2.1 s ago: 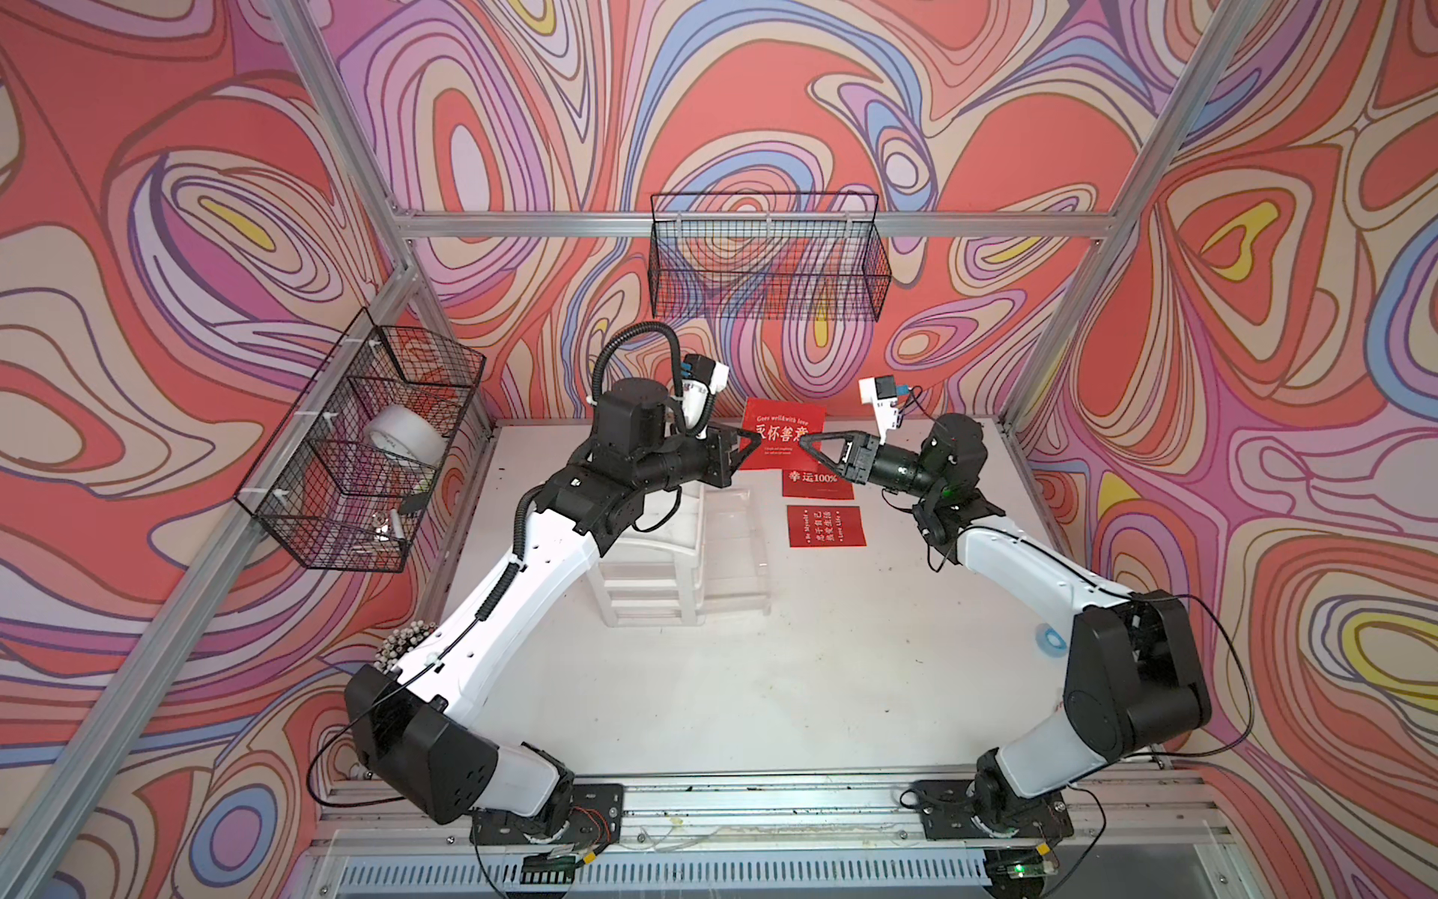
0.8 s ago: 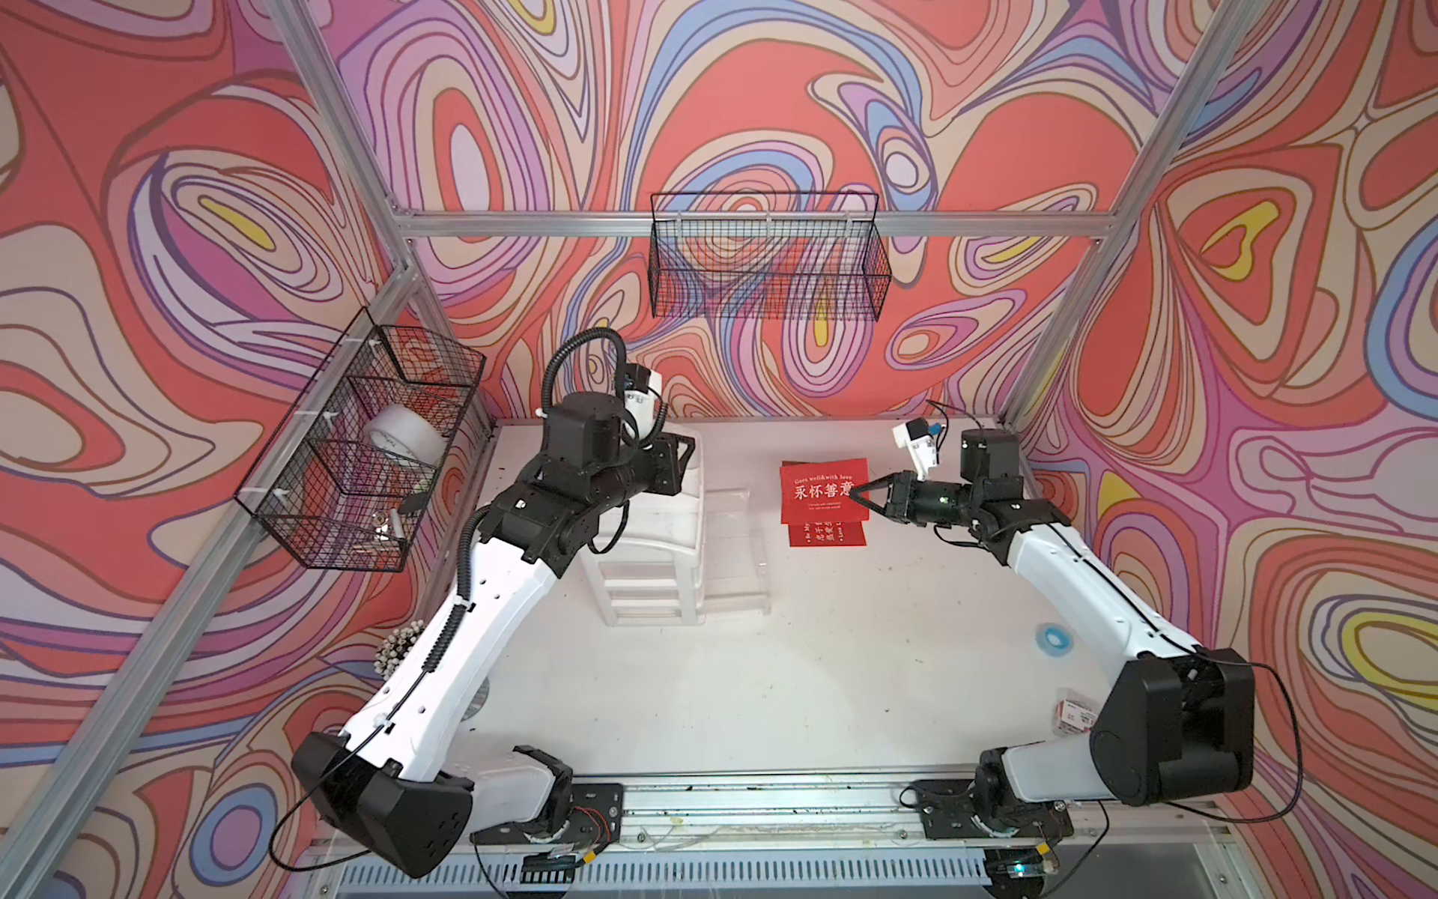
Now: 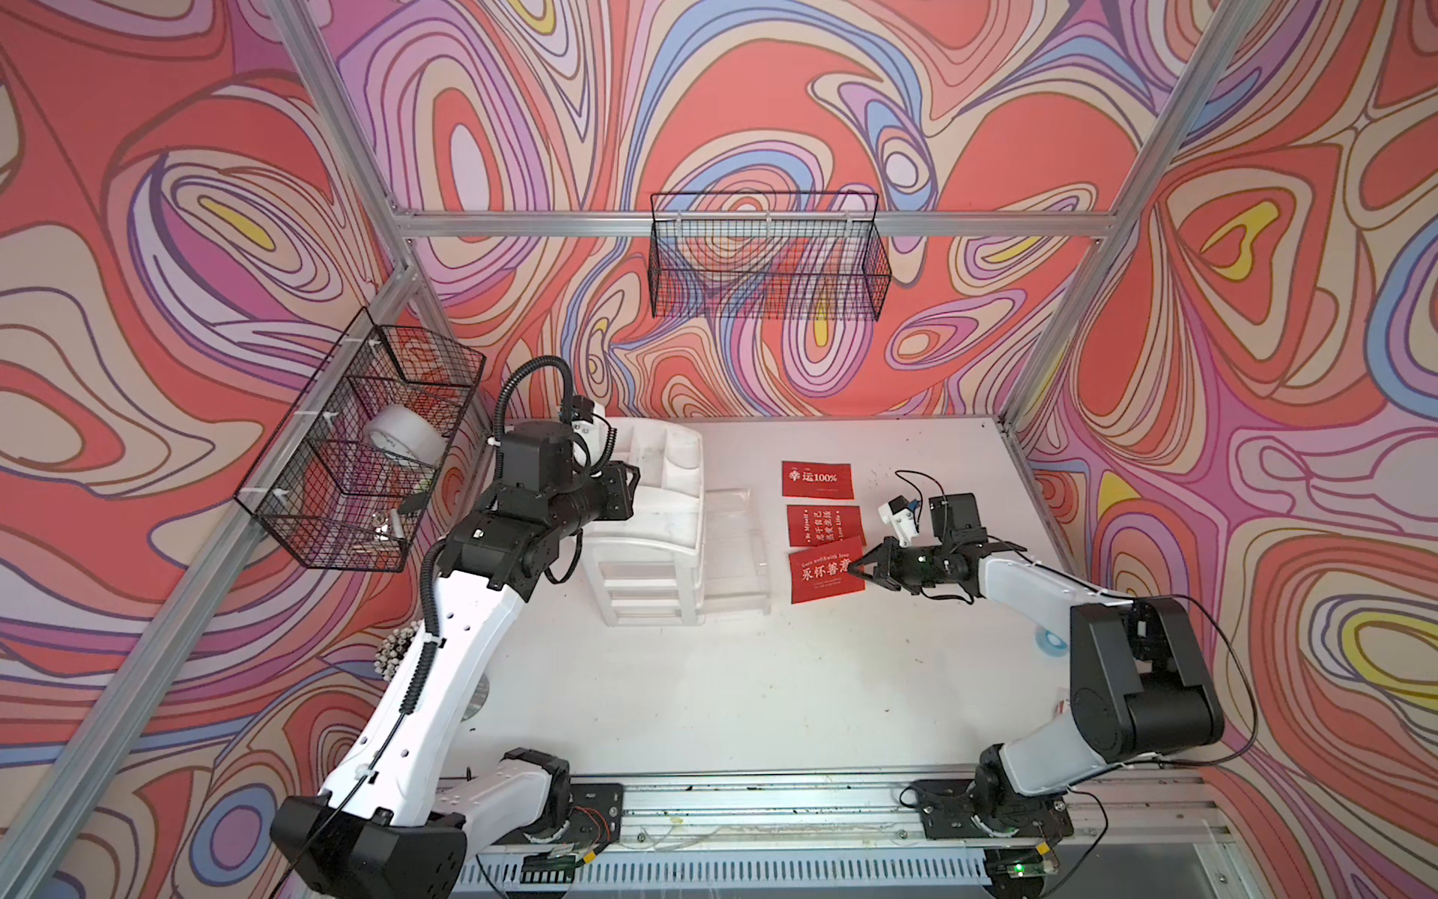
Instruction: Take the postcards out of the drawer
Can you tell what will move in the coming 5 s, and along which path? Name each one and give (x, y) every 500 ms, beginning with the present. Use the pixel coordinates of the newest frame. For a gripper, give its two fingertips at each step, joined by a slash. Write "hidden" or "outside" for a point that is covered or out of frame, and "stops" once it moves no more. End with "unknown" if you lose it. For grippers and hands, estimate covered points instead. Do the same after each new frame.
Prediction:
robot's left gripper: (623, 473)/(638, 472) (620, 475)/(636, 474) (616, 474)/(632, 473) (614, 474)/(630, 473) (613, 475)/(629, 474) (604, 481)/(621, 480) (600, 483)/(617, 481) (598, 483)/(615, 481) (594, 482)/(611, 481) stops
robot's right gripper: (850, 569)/(850, 569) (846, 568)/(853, 573) (852, 573)/(858, 577) (857, 575)/(857, 575) (852, 570)/(854, 571) (815, 583)/(817, 584) (810, 587)/(812, 588) (836, 580)/(838, 581) (845, 585)/(847, 585) (837, 589)/(839, 590) (832, 560)/(838, 560)

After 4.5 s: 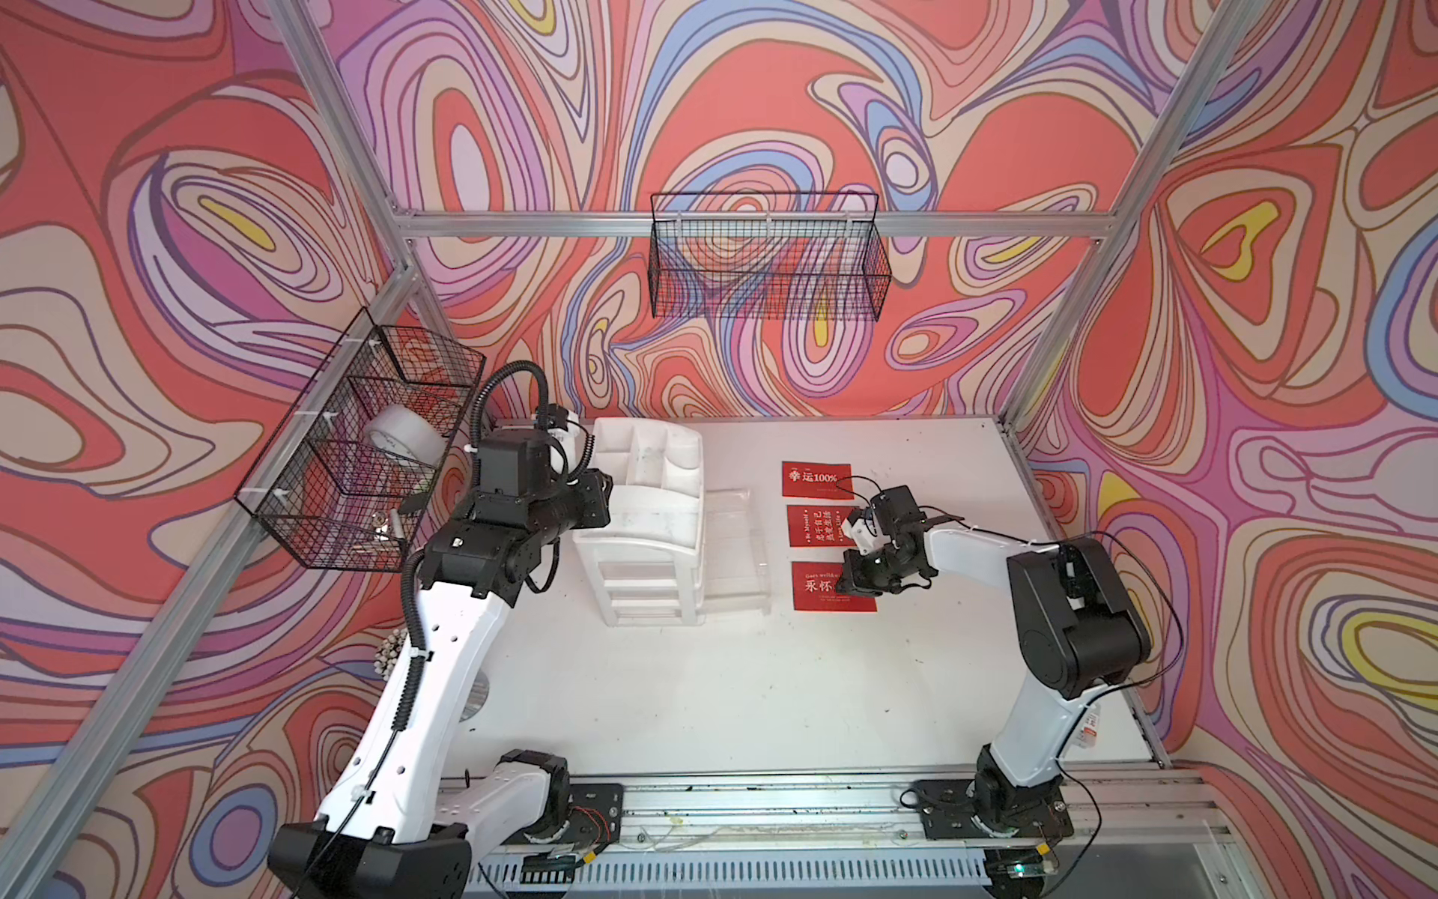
clear plastic drawer: (728, 551) (728, 551) (728, 551) (728, 551) (728, 551) (717, 552) (695, 552) (674, 551) (679, 533) (696, 517) (699, 515)
white drawer organizer: (645, 521) (645, 521) (645, 521) (645, 521) (645, 521) (646, 520) (650, 518) (659, 515) (671, 498) (691, 479) (694, 478)
robot's left gripper: (593, 482)/(610, 481) (587, 479)/(605, 478) (572, 473)/(590, 472) (578, 474)/(593, 473) (587, 474)/(592, 473) (590, 473)/(593, 473) (597, 471)/(600, 471) (606, 467)/(609, 466) (619, 451)/(621, 451) (651, 428)/(652, 427) (648, 433)/(659, 429)
robot's right gripper: (837, 589)/(839, 590) (832, 560)/(838, 560) (817, 533)/(829, 536) (794, 548)/(806, 551) (776, 546)/(786, 549) (759, 541)/(767, 543) (738, 543)/(746, 545) (716, 531)/(723, 533) (721, 509)/(727, 512) (746, 483)/(752, 487) (750, 479)/(757, 483)

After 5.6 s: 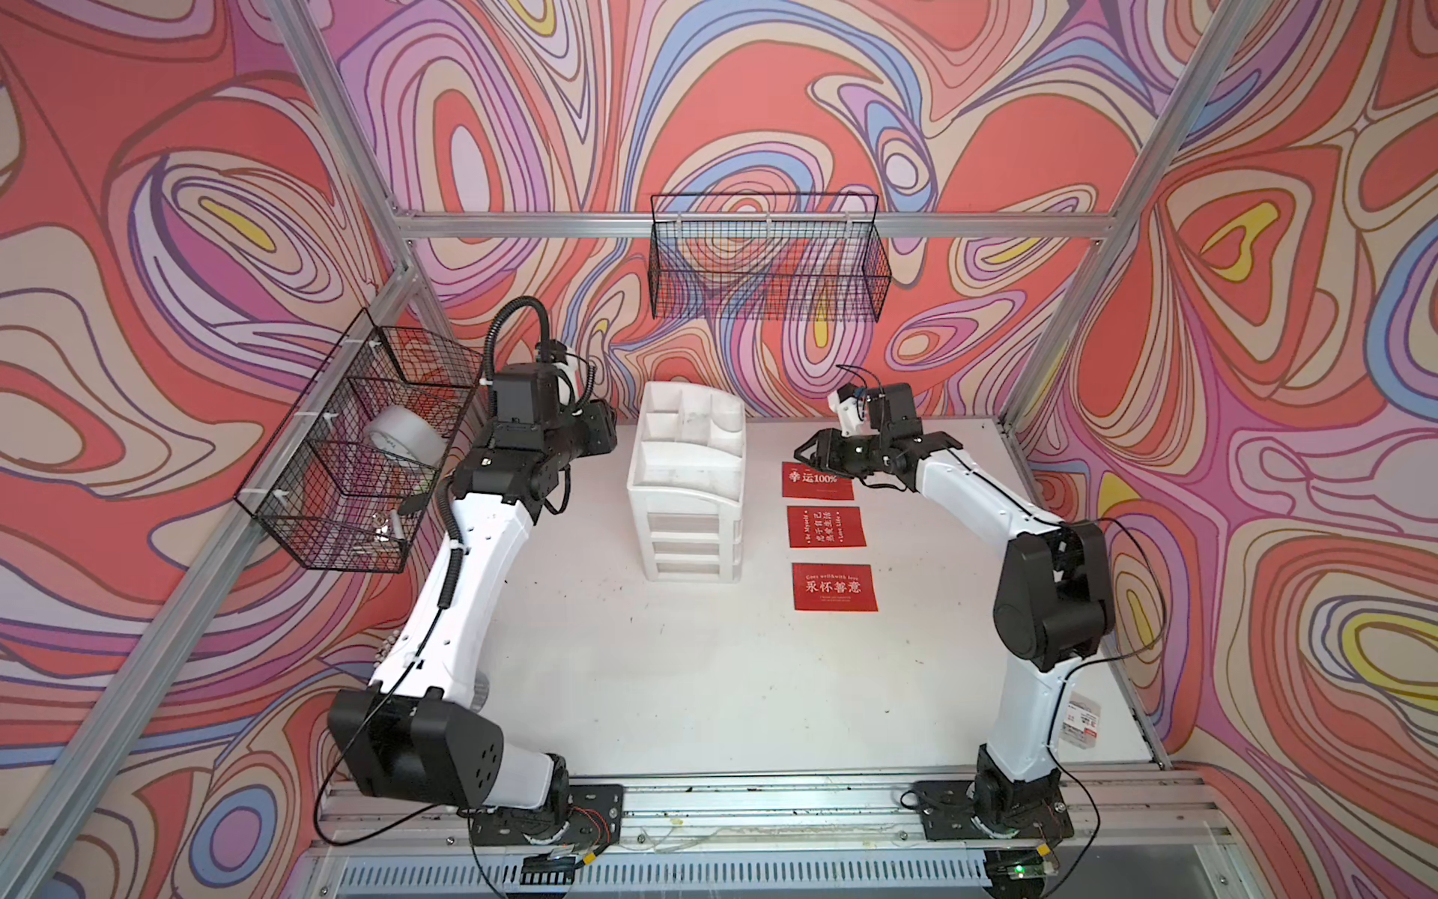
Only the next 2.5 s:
robot's left gripper: (588, 415)/(614, 411) (539, 452)/(581, 448) (528, 495)/(590, 483) (533, 545)/(589, 536) (544, 550)/(596, 545) (562, 551)/(611, 551)
robot's right gripper: (796, 454)/(810, 458) (847, 479)/(887, 482) (910, 476)/(962, 486) (928, 513)/(981, 528) (924, 517)/(976, 528) (906, 525)/(956, 529)

